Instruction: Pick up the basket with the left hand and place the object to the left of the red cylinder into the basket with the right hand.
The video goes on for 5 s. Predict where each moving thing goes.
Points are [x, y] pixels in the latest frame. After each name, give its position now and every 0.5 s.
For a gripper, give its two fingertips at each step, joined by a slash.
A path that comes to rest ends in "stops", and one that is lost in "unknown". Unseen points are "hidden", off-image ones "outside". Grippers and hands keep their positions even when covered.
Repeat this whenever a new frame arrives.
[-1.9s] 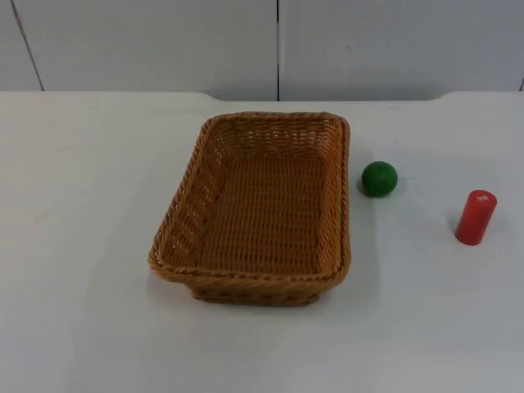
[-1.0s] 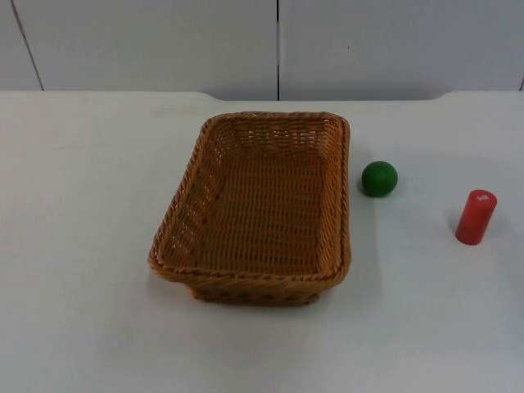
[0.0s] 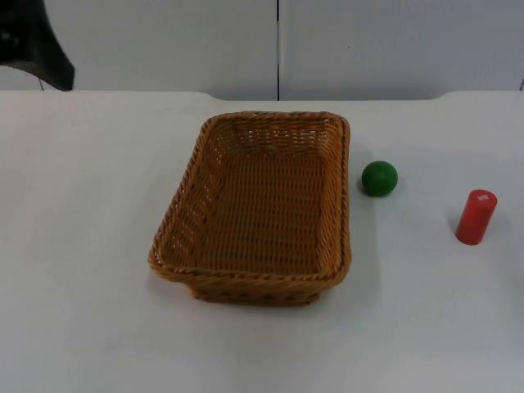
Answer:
brown wicker basket: [255, 209] [255, 209] [254, 209] [243, 209] [162, 216] [124, 250] [120, 258] [120, 257] [120, 256] [118, 254] [117, 252]
green ball: [379, 179] [379, 179] [379, 179] [379, 179] [379, 179] [379, 179] [379, 179] [379, 179] [379, 179] [381, 179] [410, 104]
robot's left gripper: outside/[55, 84] [142, 151]/[207, 150] [172, 208]/[230, 207] [193, 212]/[201, 211] [101, 209]/[111, 207] [47, 262]/[58, 259] [48, 262]/[59, 259] [48, 262]/[59, 259] [49, 261]/[59, 258] [48, 258]/[59, 255] [49, 256]/[59, 254]
robot's right gripper: outside outside outside outside outside outside outside [515, 133]/outside [377, 174]/[428, 149] [359, 190]/[393, 174] [384, 145]/[409, 134]

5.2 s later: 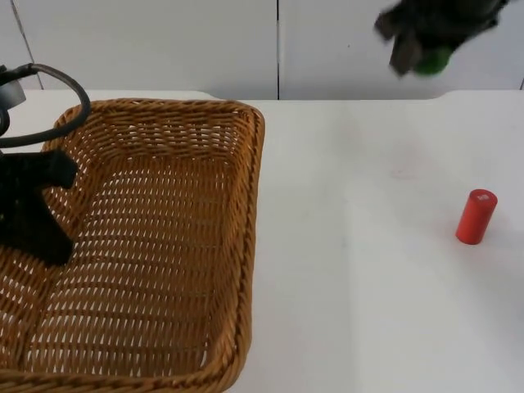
brown wicker basket: [117, 252] [117, 252] [118, 252] [119, 251] [120, 251] [121, 253] [121, 255] [121, 255] [150, 219] [190, 209] [231, 208]
green ball: [428, 54] [486, 16] [442, 47] [267, 106] [196, 178] [196, 238] [187, 295] [165, 342] [199, 297] [218, 276] [229, 268]
robot's left gripper: [49, 256]/[59, 254] [49, 256]/[59, 254] [50, 256]/[60, 253] [50, 255]/[61, 252] [51, 257]/[61, 254] [51, 258]/[61, 256] [51, 259]/[61, 256] [51, 260]/[62, 257] [80, 236]/[89, 232] [170, 210]/[177, 207] [180, 216]/[195, 210]
robot's right gripper: [403, 74]/[431, 64] [456, 31]/[489, 20] [417, 60]/[448, 46] [213, 123]/[243, 99] [173, 197]/[202, 171] [167, 64]/[226, 20] outside [444, 51]/outside [457, 23]/outside [451, 10]/outside [448, 2]/outside

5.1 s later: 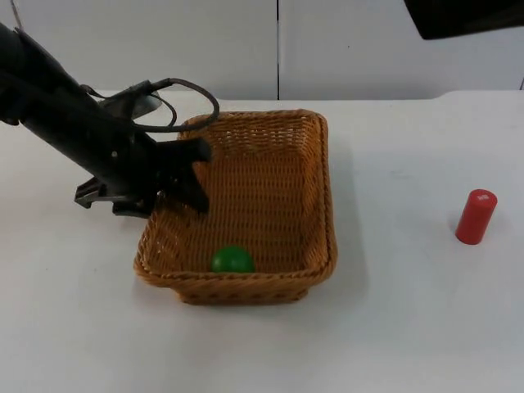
robot's left gripper: [175, 217]/[200, 208] [106, 167]/[159, 153] outside outside outside outside outside outside outside outside outside

